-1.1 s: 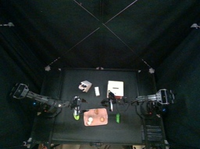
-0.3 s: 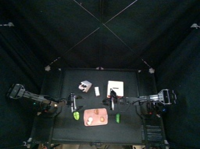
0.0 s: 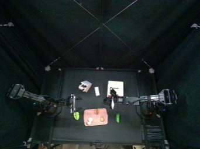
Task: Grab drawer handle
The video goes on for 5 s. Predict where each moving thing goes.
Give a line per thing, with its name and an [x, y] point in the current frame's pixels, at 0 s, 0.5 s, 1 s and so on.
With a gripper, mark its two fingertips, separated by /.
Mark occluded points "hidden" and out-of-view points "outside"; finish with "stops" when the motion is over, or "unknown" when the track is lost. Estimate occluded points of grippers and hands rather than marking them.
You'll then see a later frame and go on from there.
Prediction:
robot's left gripper: [84, 99]/[84, 107] [84, 101]/[84, 109] [83, 100]/[83, 108] [85, 98]/[85, 106] [92, 89]/[94, 96] [101, 86]/[102, 88] [109, 86]/[110, 87] stops
robot's right gripper: [102, 103]/[102, 100] [103, 103]/[104, 101] [107, 105]/[108, 104] [110, 104]/[112, 103] [114, 102]/[116, 101] [115, 101]/[117, 100] [115, 101]/[118, 100] [114, 101]/[117, 100] [113, 98]/[118, 97] [112, 97]/[118, 97] [112, 97]/[118, 96]

